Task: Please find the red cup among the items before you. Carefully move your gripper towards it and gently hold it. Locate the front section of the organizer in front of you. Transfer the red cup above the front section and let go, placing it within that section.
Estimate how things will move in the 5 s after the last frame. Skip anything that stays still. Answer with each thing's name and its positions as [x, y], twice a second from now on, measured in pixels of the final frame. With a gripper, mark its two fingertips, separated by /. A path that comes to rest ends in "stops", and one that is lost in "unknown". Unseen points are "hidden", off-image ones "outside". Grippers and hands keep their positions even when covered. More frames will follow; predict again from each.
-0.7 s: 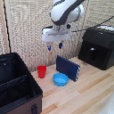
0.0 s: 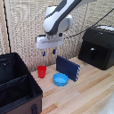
red plastic cup: [42, 72] [42, 72] [42, 72] [42, 72] [42, 72] [41, 69] [40, 63] [38, 54] [35, 45] [31, 41] [23, 57]
gripper: [55, 53]/[45, 55] [50, 59]/[41, 60] [50, 65]/[41, 67] [51, 71]/[42, 73] [49, 72]/[43, 73] [46, 71]/[46, 72] [46, 64]/[45, 64] [46, 55]/[45, 55] [42, 46]/[42, 46] [38, 39]/[37, 39] [29, 48]/[28, 48]

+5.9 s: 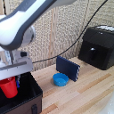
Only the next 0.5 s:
red plastic cup: [9, 87] [19, 101]
gripper: [16, 84]/[15, 84] [14, 85]/[12, 86]

